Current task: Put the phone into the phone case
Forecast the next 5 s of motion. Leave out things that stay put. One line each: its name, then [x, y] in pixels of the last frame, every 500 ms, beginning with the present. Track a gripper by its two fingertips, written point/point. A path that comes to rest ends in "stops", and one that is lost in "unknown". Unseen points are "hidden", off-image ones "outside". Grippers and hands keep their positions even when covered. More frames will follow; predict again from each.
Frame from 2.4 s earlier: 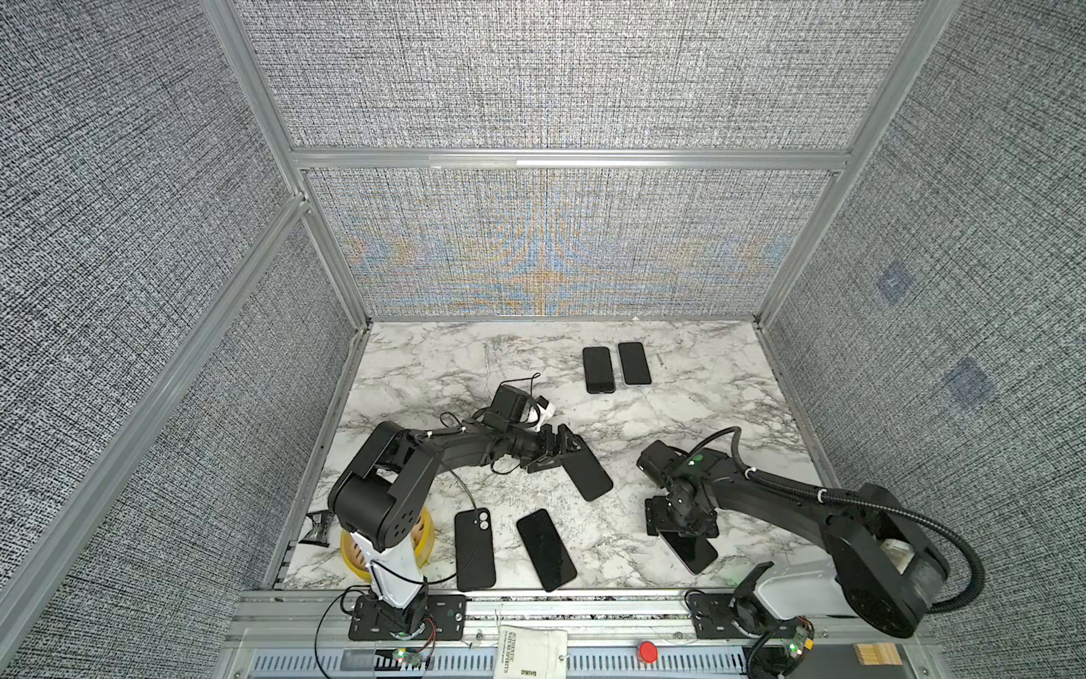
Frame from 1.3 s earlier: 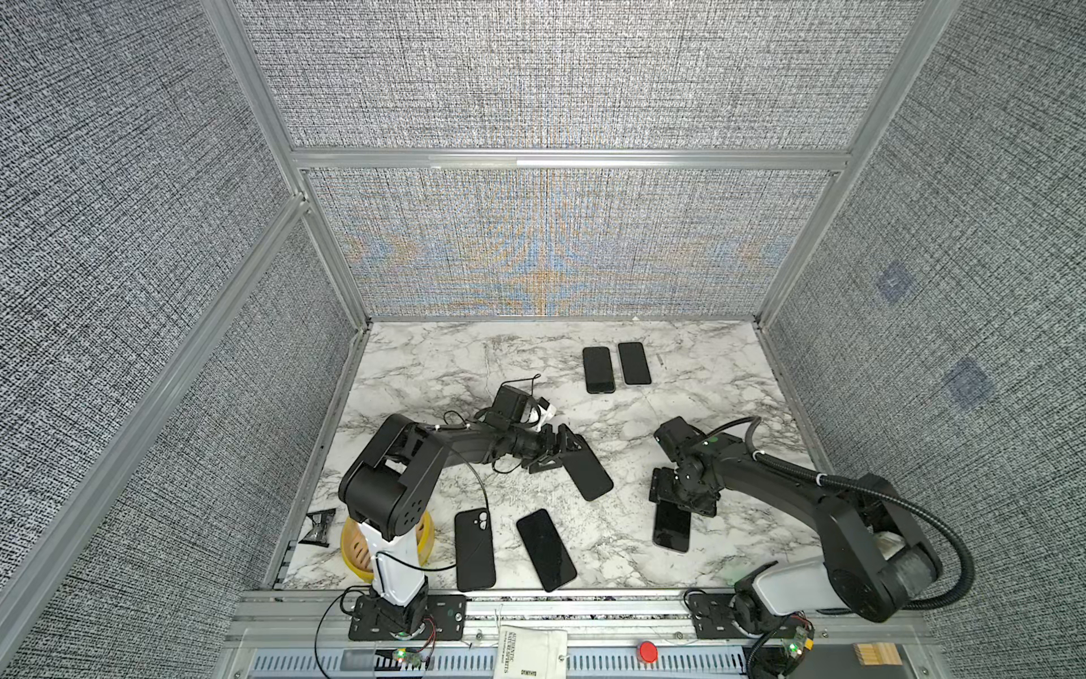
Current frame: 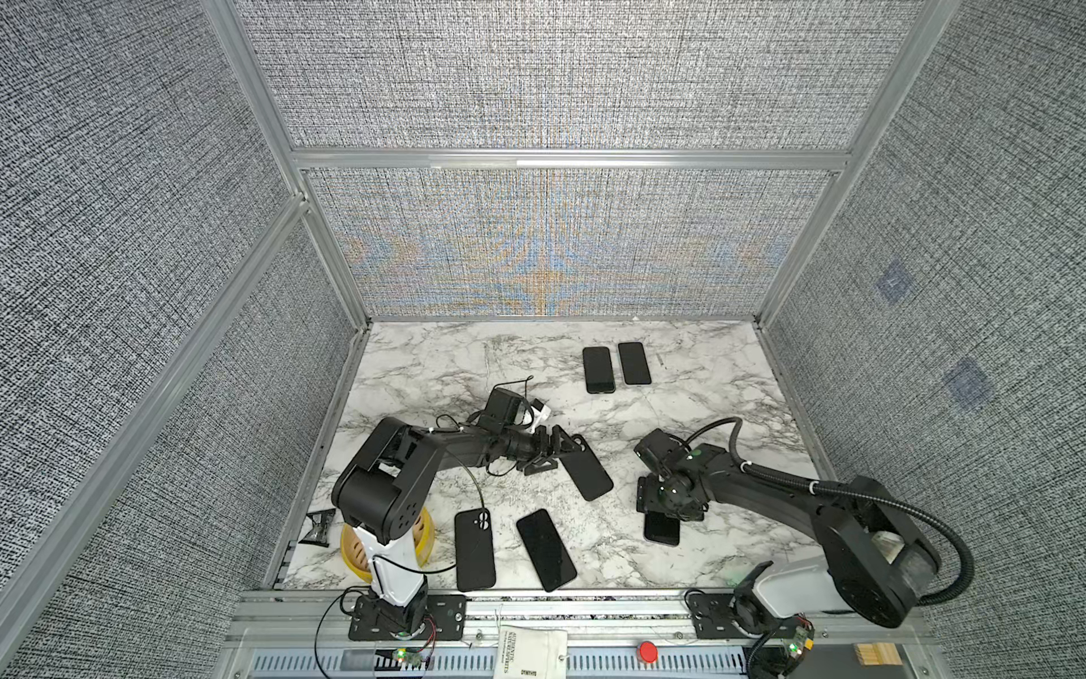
black smartphone: [663, 511] [655, 506] [636, 493] [621, 487] [613, 481] [610, 477] [608, 477] [606, 476] [608, 474] [606, 450] [603, 426]
robot's left gripper: [558, 464]/[580, 450] [557, 462]/[579, 448] [558, 456]/[579, 443] [572, 455]/[587, 446] [583, 455]/[592, 449] [588, 457]/[593, 454] [589, 459]/[591, 458] [588, 459]/[590, 458] [589, 456]/[590, 455] [588, 439]/[589, 438] [581, 414]/[581, 412]
robot's right gripper: [644, 509]/[680, 514] [639, 503]/[670, 505] [619, 492]/[647, 487] [606, 490]/[631, 482] [599, 484]/[623, 476] [595, 480]/[618, 471] [592, 481]/[615, 472] [592, 481]/[615, 471] [594, 480]/[620, 466] [614, 455]/[642, 448] [626, 452]/[643, 461]

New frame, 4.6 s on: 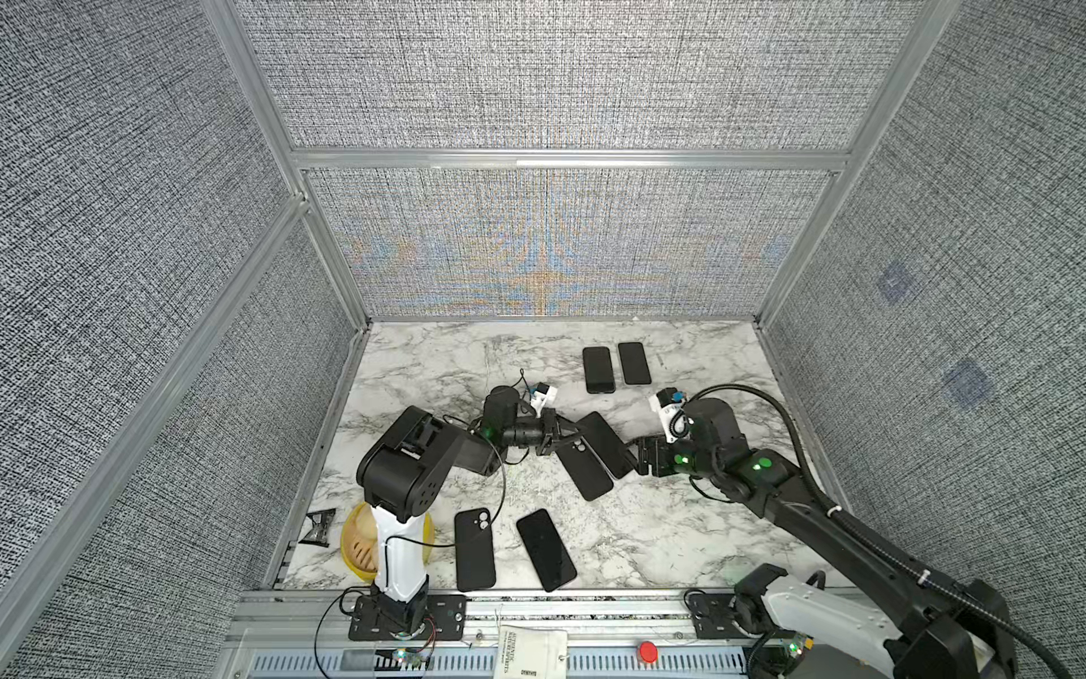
black smartphone: [606, 445] [602, 421] [607, 413] [606, 411] [607, 410] [606, 408] [610, 408] [632, 411] [645, 417] stops
robot's left gripper: [585, 432]/[586, 431] [580, 413]/[581, 412] [581, 405]/[581, 403] [583, 402]/[583, 401] [584, 402]/[584, 400] [584, 402]/[584, 400] [582, 409]/[583, 402] [571, 410]/[578, 399] [555, 425]/[576, 424] [557, 435]/[574, 442] [562, 439]/[567, 442]
robot's right gripper: [620, 450]/[647, 446] [624, 448]/[638, 457] [628, 426]/[634, 436] [629, 418]/[629, 425] [629, 418]/[628, 425] [628, 421]/[628, 425] [629, 422]/[629, 423] [656, 420]/[657, 421] [663, 433]/[664, 435] stops

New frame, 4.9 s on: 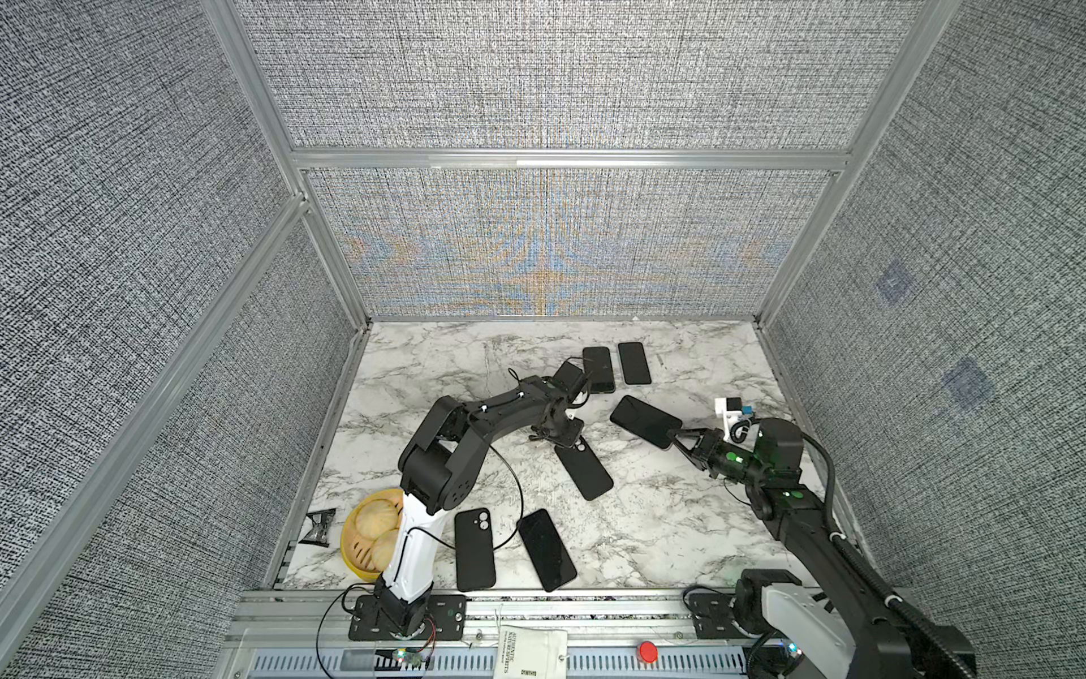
black smartphone: [646, 421] [636, 438] [620, 451] [612, 459] [605, 457] [598, 453] [590, 450] [583, 450] [576, 454] stops
robot's left gripper: [561, 438]/[568, 441] [551, 445]/[552, 446] [542, 451]/[542, 451] [542, 456]/[543, 456] [541, 462]/[546, 461] [531, 456]/[542, 453] [531, 446]/[549, 440] [533, 451]/[553, 443] [535, 459]/[554, 450] stops
robot's right gripper: [668, 432]/[669, 434] [658, 447]/[659, 448] [641, 456]/[642, 456] [636, 462]/[637, 463] [629, 461]/[630, 462] [625, 454]/[626, 455] [612, 449]/[613, 450] [606, 448]/[607, 449] [603, 451]/[604, 453] [598, 455]/[600, 456] [595, 457]/[596, 458]

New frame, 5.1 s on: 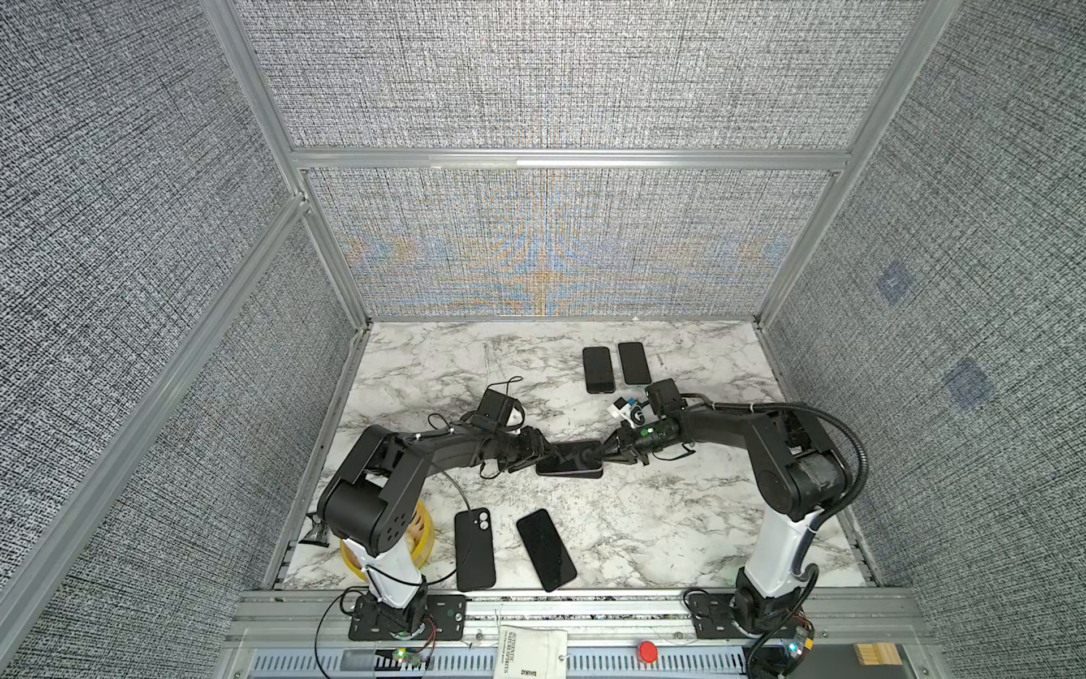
robot's right gripper: [595, 457]/[596, 458] [596, 462]/[597, 463] [598, 464]/[605, 466] [602, 461]/[614, 462] [610, 470]/[622, 470] [607, 473]/[617, 473] [605, 474]/[613, 474] [606, 473]/[611, 473] [606, 475]/[610, 476] [607, 475]/[610, 475] [608, 466]/[617, 465]

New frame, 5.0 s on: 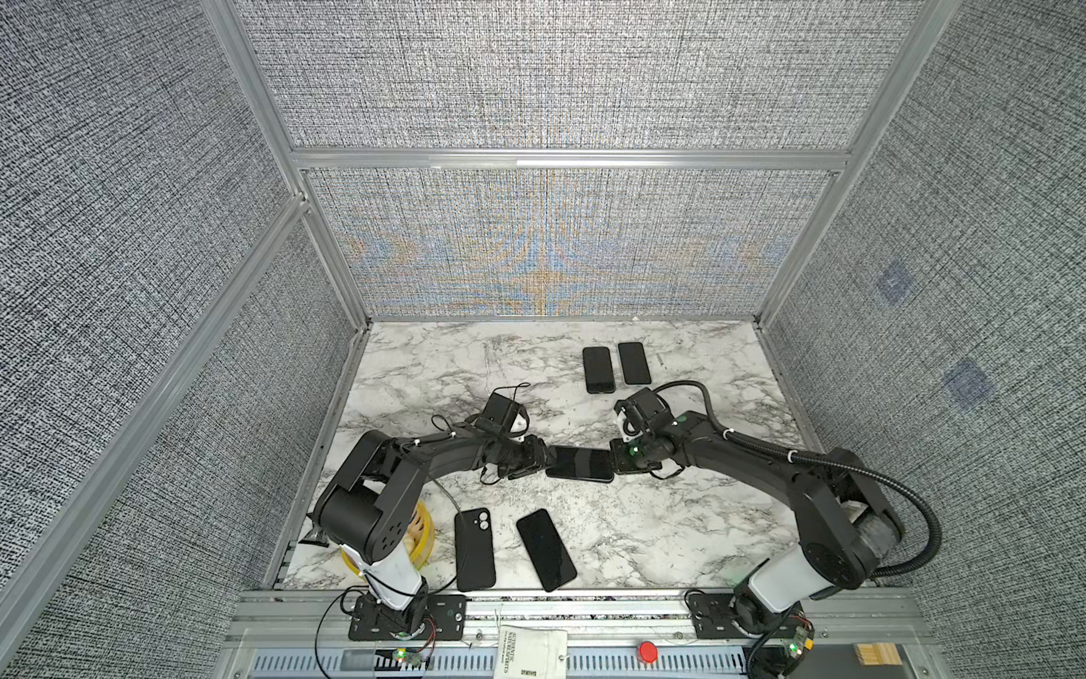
robot's left gripper: [537, 470]/[555, 463] [541, 480]/[560, 474] [545, 486]/[566, 480] [558, 470]/[578, 465] [565, 458]/[584, 453] [561, 476]/[578, 469] [567, 482]/[579, 475] stops
robot's right gripper: [608, 466]/[617, 465] [601, 443]/[613, 441] [590, 447]/[607, 444] [594, 461]/[609, 458] [597, 477]/[609, 475] [609, 479]/[621, 478] [606, 476]/[613, 476] [601, 479]/[604, 479] [601, 481]/[602, 481] [601, 481]/[602, 481] [602, 469]/[605, 469]

